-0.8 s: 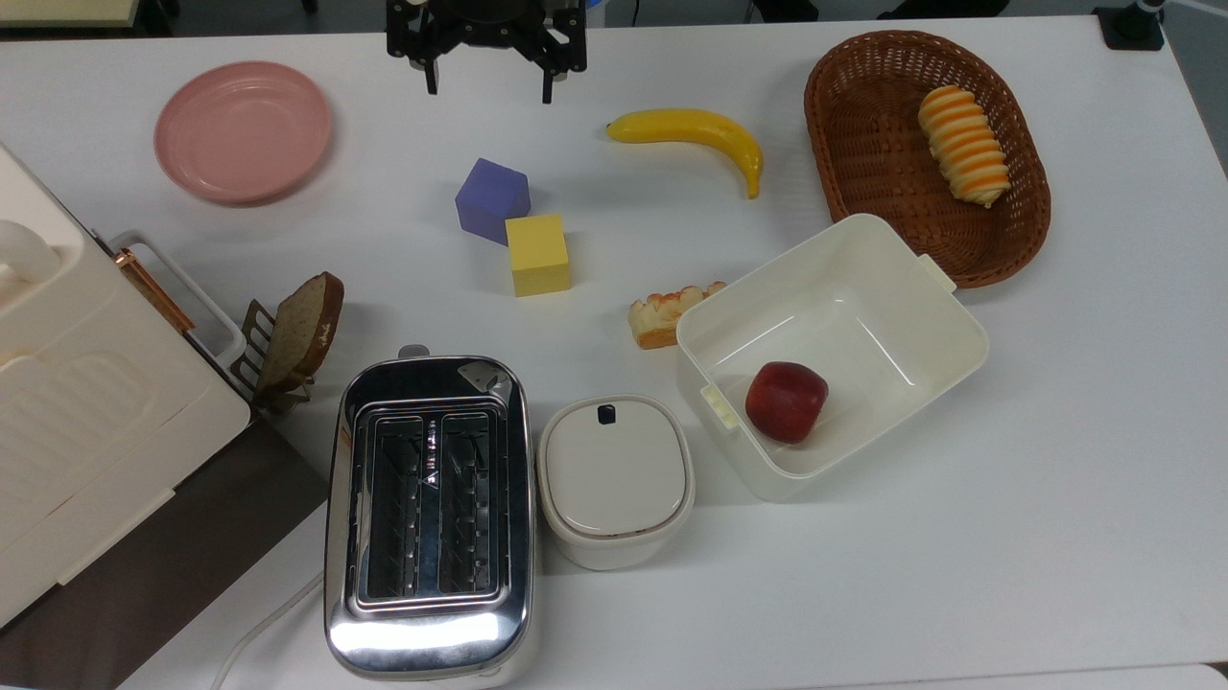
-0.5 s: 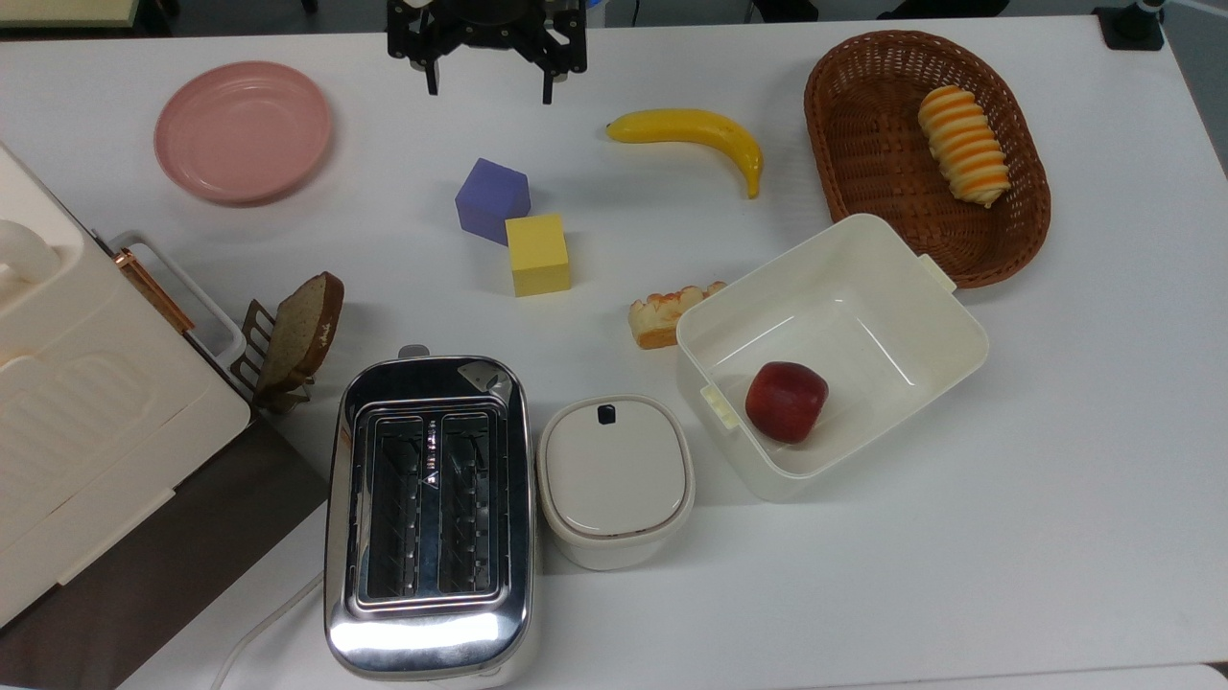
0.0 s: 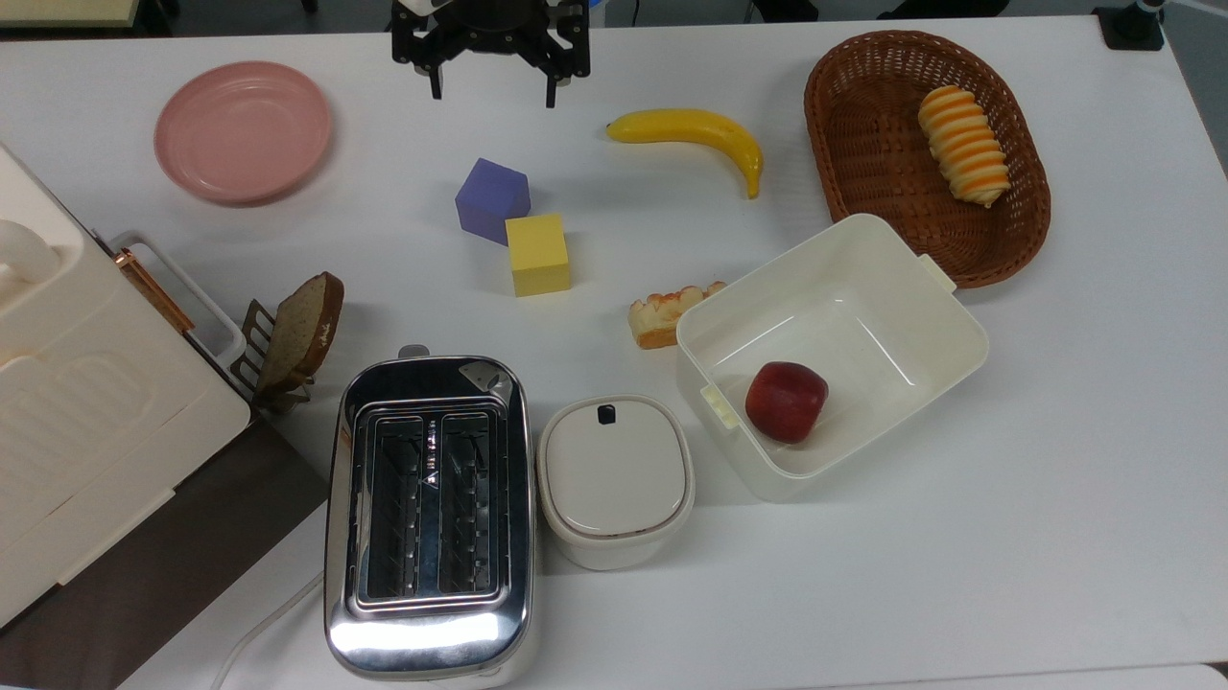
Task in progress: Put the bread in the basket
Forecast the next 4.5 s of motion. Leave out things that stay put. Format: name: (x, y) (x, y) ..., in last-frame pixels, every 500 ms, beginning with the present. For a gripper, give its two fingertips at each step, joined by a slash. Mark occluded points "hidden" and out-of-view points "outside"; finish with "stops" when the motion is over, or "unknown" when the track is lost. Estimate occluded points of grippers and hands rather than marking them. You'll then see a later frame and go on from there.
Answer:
golden bread piece: (679, 314) (679, 314) (679, 314) (679, 314) (679, 314) (683, 315) (689, 275) (761, 198) (905, 165) (929, 172)
gripper: (443, 93)/(545, 100) (471, 114)/(569, 118) (530, 237)/(611, 205) (600, 287)/(660, 238) (631, 324)/(682, 274) (646, 330)/(675, 300) (640, 292)/(665, 267) (702, 202)/(726, 175) (833, 147)/(882, 104) (817, 140)/(886, 107)

